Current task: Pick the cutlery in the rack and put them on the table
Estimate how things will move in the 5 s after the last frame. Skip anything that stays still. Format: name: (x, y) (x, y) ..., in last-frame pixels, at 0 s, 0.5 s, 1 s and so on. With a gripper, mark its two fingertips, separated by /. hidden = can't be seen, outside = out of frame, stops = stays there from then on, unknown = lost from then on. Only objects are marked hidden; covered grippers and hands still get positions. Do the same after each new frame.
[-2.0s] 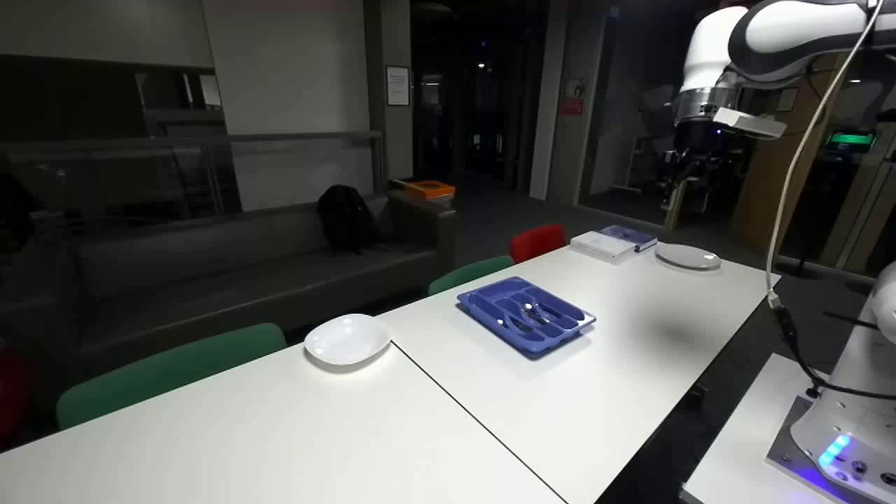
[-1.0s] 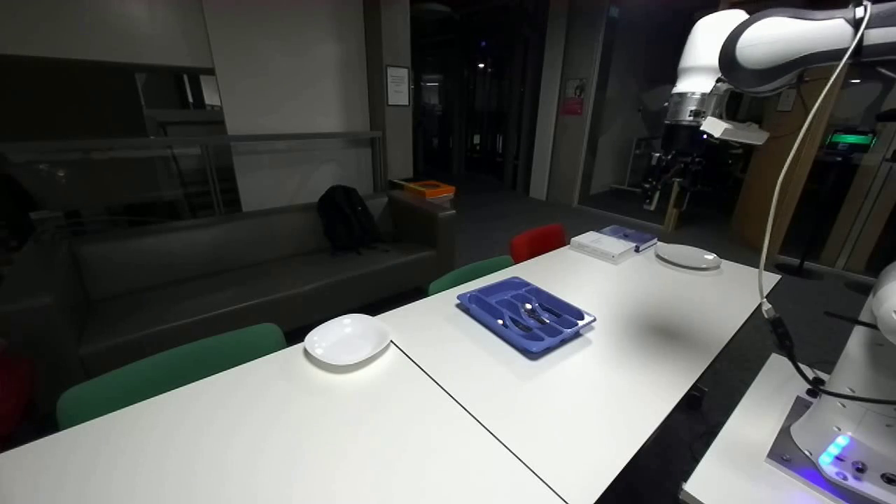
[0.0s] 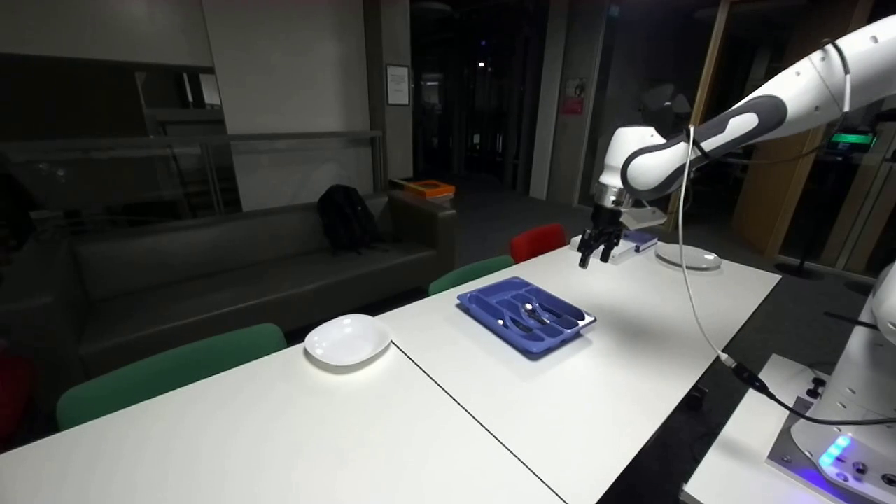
gripper: (603, 261)/(583, 267) (596, 267)/(576, 273) (587, 265)/(569, 272) (575, 278)/(559, 287) (565, 283)/(552, 293) (561, 289)/(547, 298) (558, 299)/(544, 308) stops

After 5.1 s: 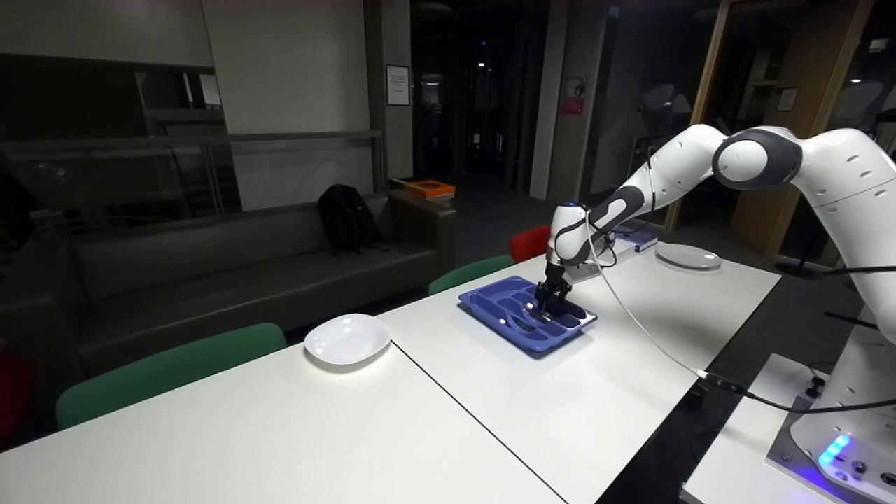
metal fork: (552, 309) (553, 309) (553, 309) (550, 309) (549, 309) (540, 296) (534, 267) (546, 259) (560, 254) (572, 263) (585, 274)
gripper: (560, 304)/(541, 311) (561, 309)/(543, 315) (561, 312)/(546, 318) (556, 313)/(548, 316) (553, 315)/(551, 316) (544, 298)/(542, 299) (539, 267)/(537, 268) (546, 258)/(544, 260) (564, 256)/(562, 257) (588, 257)/(586, 258) (596, 271)/(595, 272)

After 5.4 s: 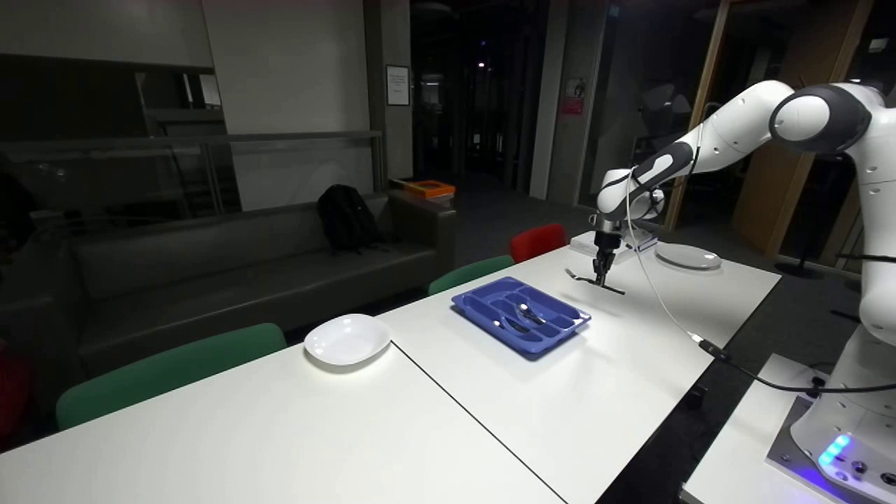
metal fork: (595, 283) (592, 296) (589, 308) (592, 306) (594, 303) (596, 301) (596, 306) stops
gripper: (601, 285)/(599, 285) (598, 298)/(596, 299) (594, 309)/(593, 310) (594, 308)/(593, 309) (598, 307)/(597, 308) (602, 303)/(600, 304) (602, 307)/(600, 308) (602, 310)/(598, 312) (601, 300)/(590, 306) (589, 274)/(573, 279) (562, 273)/(538, 274)

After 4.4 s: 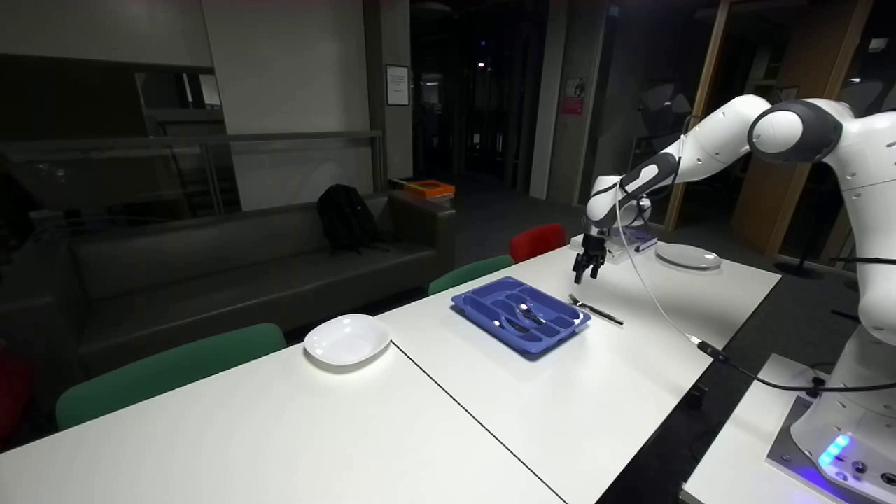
gripper: (593, 278)/(578, 284) (567, 271)/(545, 273) (559, 282)/(534, 284) (566, 296)/(541, 300) (566, 298)/(541, 302) (561, 300)/(536, 305) (552, 307)/(529, 312) (547, 310)/(525, 316) (547, 313)/(525, 320) (540, 316)/(528, 320) (536, 317)/(531, 318)

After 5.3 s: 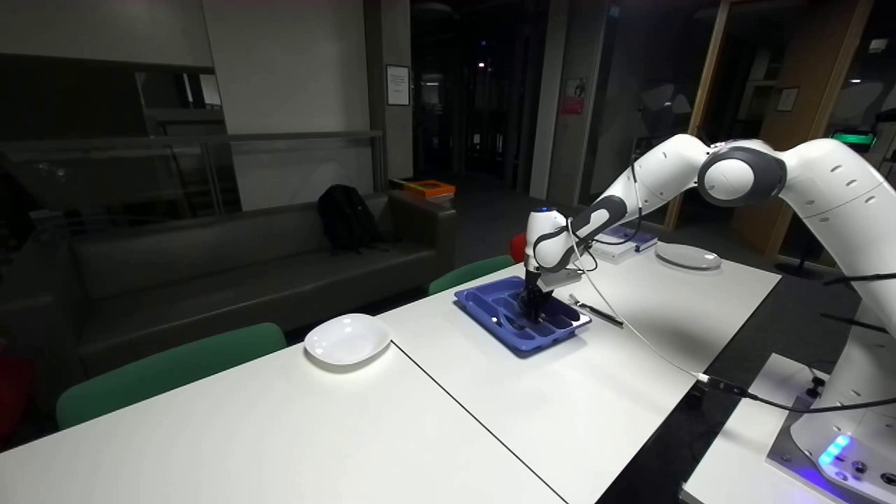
metal spoon: (533, 316) (532, 311) (529, 288) (547, 275) (564, 264) (576, 271) (587, 277) (591, 279) (600, 277) (610, 279) (619, 285)
gripper: (536, 317)/(531, 318) (533, 309)/(528, 311) (534, 287)/(529, 288) (545, 266)/(540, 268) (565, 261)/(560, 262) (585, 270)/(580, 272) (586, 274)/(581, 276) (589, 278)/(584, 279) (598, 274)/(594, 276) (610, 273)/(606, 275) (621, 279)/(617, 281)

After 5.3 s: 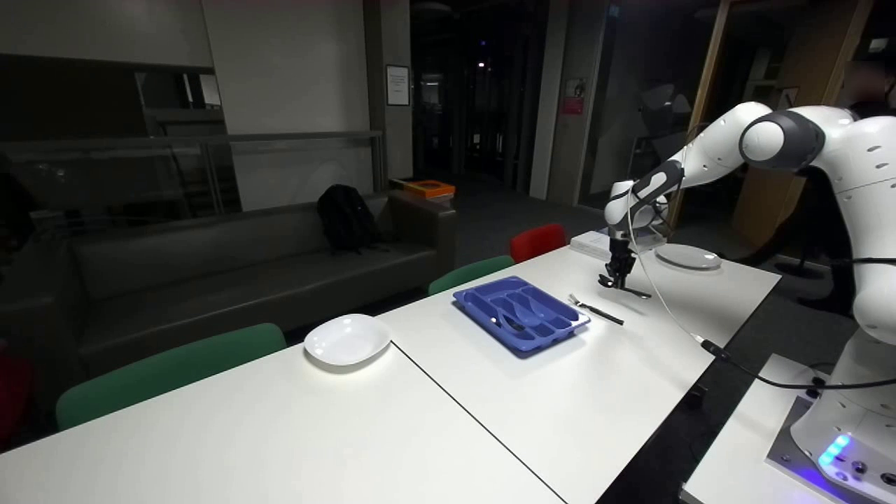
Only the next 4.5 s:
metal spoon: (624, 290) (614, 294) (609, 299) stops
gripper: (622, 287)/(618, 288) (612, 292)/(609, 293) (607, 297)/(603, 299) (609, 296)/(601, 300) (607, 283)/(591, 289) (575, 268)/(554, 270) (559, 278)/(535, 279) (561, 279)/(537, 280) (550, 294)/(524, 294) (538, 306)/(512, 307)

